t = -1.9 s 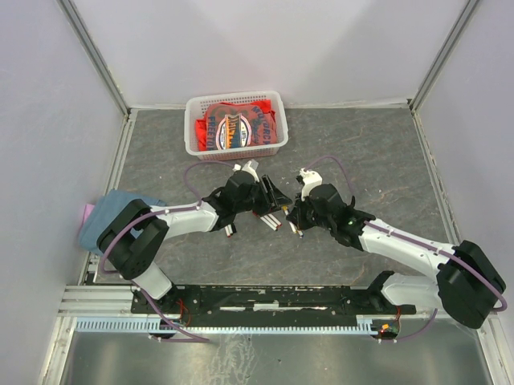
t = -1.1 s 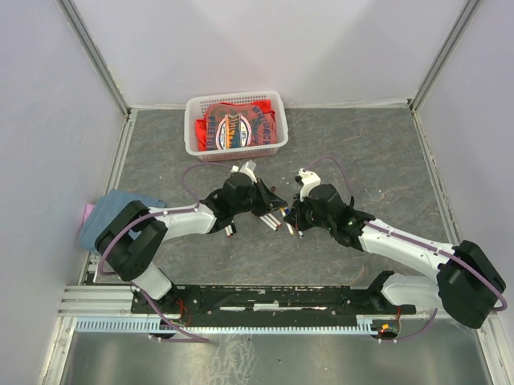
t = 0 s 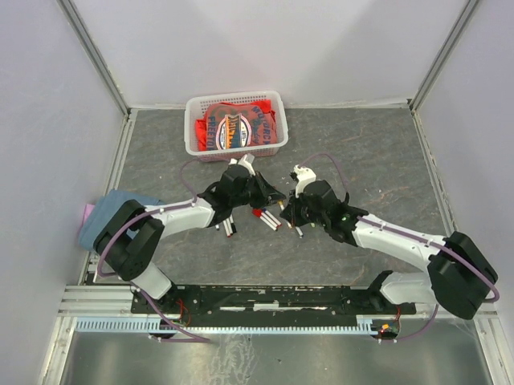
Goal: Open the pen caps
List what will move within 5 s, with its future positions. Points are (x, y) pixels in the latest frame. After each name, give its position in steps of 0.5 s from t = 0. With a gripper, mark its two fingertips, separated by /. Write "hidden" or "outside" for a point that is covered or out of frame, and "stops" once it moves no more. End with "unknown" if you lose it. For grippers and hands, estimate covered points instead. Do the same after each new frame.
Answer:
white pen with yellow tip: (286, 215) hidden hidden (307, 222) stops
yellow pen cap: (280, 204) (279, 189) hidden hidden hidden (259, 200) (259, 200) hidden hidden hidden hidden
white pen with blue tip: (294, 223) (294, 223) (294, 223) (294, 223) (294, 223) (294, 223) (294, 223) (292, 221) (290, 219) (287, 217) (282, 216)
blue pen cap: hidden (288, 212) (288, 212) (288, 212) (288, 212) (288, 212) (288, 212) (286, 210) (285, 207) (282, 206) (278, 205)
robot's left gripper: (282, 197)/(283, 196) (277, 178)/(278, 178) (267, 188)/(268, 187) (259, 191)/(260, 191) (256, 193)/(260, 192) (256, 193)/(261, 192) (252, 188)/(266, 186) (254, 190)/(267, 189) (262, 192)/(276, 190) (272, 201)/(285, 197) (277, 204)/(285, 200)
robot's right gripper: (283, 214)/(283, 214) (296, 215)/(296, 215) (303, 217)/(303, 217) (305, 219)/(306, 219) (304, 220)/(308, 218) (301, 215)/(307, 213) (293, 224)/(299, 222) (295, 227)/(297, 226) (296, 228)/(296, 228) (288, 219)/(288, 219) (282, 218)/(282, 218)

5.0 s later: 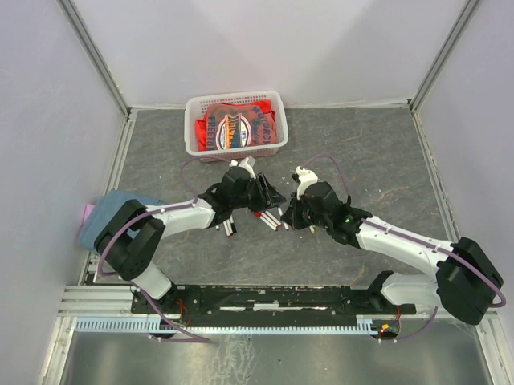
white pen with blue tip: (282, 216) (280, 216) (279, 216) (281, 214) (287, 215) (295, 220) (299, 223) stops
blue pen cap: (278, 205) (276, 205) (275, 205) (277, 203) (278, 194) (274, 190) (265, 191) (259, 190) stops
robot's left gripper: (277, 204)/(285, 200) (277, 201)/(281, 199) (278, 200)/(279, 199) (280, 197)/(282, 196) (281, 196)/(282, 195) (280, 177)/(281, 176) (254, 189)/(256, 188) (246, 193)/(248, 193) (244, 197)/(249, 196) (240, 197)/(251, 195) (237, 198)/(250, 195)
robot's right gripper: (282, 218)/(282, 218) (280, 218)/(280, 218) (280, 219)/(280, 219) (277, 217)/(280, 216) (279, 217)/(279, 217) (296, 219)/(296, 219) (299, 223)/(299, 223) (300, 222)/(304, 221) (297, 218)/(302, 216) (282, 216)/(287, 214) (275, 216)/(280, 213)

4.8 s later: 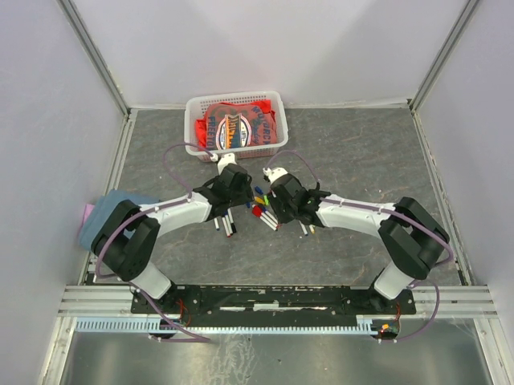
robot's left gripper: (238, 196)/(251, 193) (237, 198)/(250, 195) (237, 198)/(250, 195) (238, 197)/(252, 194) (241, 196)/(256, 192) (253, 198)/(266, 193) (258, 202)/(268, 196) (265, 201)/(271, 195) stops
robot's right gripper: (276, 216)/(281, 213) (274, 218)/(279, 215) (274, 219)/(278, 216) (276, 218)/(276, 218) (277, 219)/(277, 219) (276, 217)/(276, 217) (273, 216)/(273, 216) (269, 216)/(269, 216) (271, 219)/(271, 219) (270, 218)/(270, 218) (268, 215)/(271, 214)

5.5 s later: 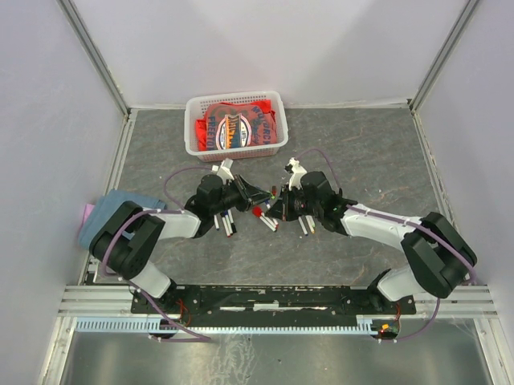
white pen with reddish end: (271, 212) (277, 206) (279, 211) (285, 215) (292, 218) (297, 224) (300, 223) (301, 222) (301, 222) (301, 222) hidden
blue pen cap: (267, 201) (271, 195) (270, 192) (262, 187) (254, 186) hidden (252, 194) stops
robot's left gripper: (270, 196)/(271, 196) (273, 190)/(274, 189) (275, 192)/(277, 191) (262, 178)/(263, 177) (252, 184)/(254, 183) (250, 191)/(251, 190) (249, 191)/(252, 190) (248, 192)/(253, 190) (245, 186)/(253, 183) (242, 186)/(251, 184) (242, 189)/(251, 186)
robot's right gripper: (268, 213)/(268, 213) (275, 208)/(275, 208) (277, 210)/(277, 210) (277, 218)/(277, 218) (289, 219)/(289, 219) (295, 222)/(295, 222) (296, 222)/(300, 220) (289, 216)/(295, 214) (275, 219)/(280, 215) (271, 220)/(277, 217) (272, 222)/(276, 219)

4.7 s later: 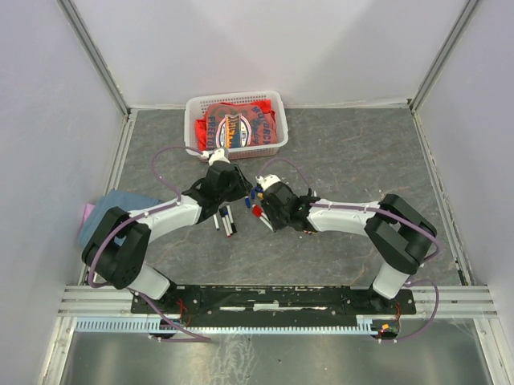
white pen with red tip: (266, 217) (267, 214) (269, 215) (269, 213) (267, 211) (266, 210) (268, 209) (266, 209) (268, 208) (268, 208) (275, 210)
red pen cap: (258, 209) (259, 205) (262, 206) (261, 204) (259, 201) (260, 199) (262, 197) (260, 198) (261, 197) (263, 197) (260, 190)
robot's left gripper: (242, 188)/(251, 186) (242, 189)/(252, 186) (245, 192)/(256, 187) (252, 193)/(263, 188) (254, 197)/(264, 191) (259, 196)/(264, 192) (260, 194)/(265, 191) (262, 192)/(263, 191) (265, 191)/(265, 191) (267, 190)/(267, 190) (263, 182)/(263, 182)
robot's right gripper: (271, 221)/(277, 218) (272, 221)/(273, 220) (274, 223)/(274, 223) (273, 218)/(273, 218) (271, 217)/(271, 217) (270, 215)/(270, 215) (268, 213)/(268, 213) (267, 214)/(267, 214) (264, 214)/(268, 212) (264, 210)/(264, 210) (272, 211)/(272, 211)

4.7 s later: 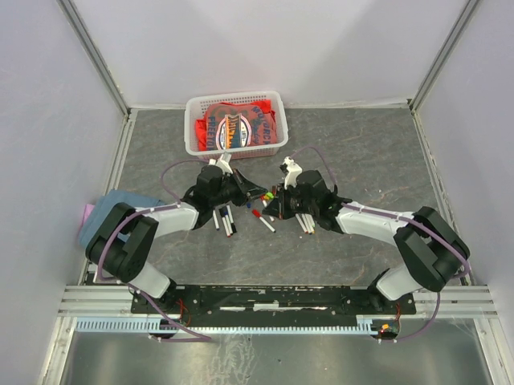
white pen with red tip: (267, 209) (282, 212) (287, 215) (292, 219) (296, 222) hidden hidden hidden hidden (296, 222) (296, 222)
red pen cap: (263, 197) (258, 184) (259, 189) (259, 195) (260, 200) (260, 200) hidden hidden (260, 200) stops
robot's left gripper: (266, 191)/(266, 191) (259, 179)/(259, 179) (256, 190)/(256, 190) (253, 195)/(258, 193) (253, 193)/(259, 190) (242, 192)/(252, 188) (236, 196)/(246, 192) (237, 197)/(248, 193) (244, 203)/(255, 198) (251, 203)/(259, 198) (254, 203)/(258, 200)
robot's right gripper: (265, 211)/(265, 211) (283, 214)/(283, 214) (293, 218)/(293, 218) (294, 221)/(299, 219) (285, 216)/(291, 213) (266, 224)/(273, 220) (265, 228)/(269, 224) (267, 226)/(267, 226) (265, 221)/(265, 221) (261, 221)/(261, 221) (261, 219)/(261, 219)

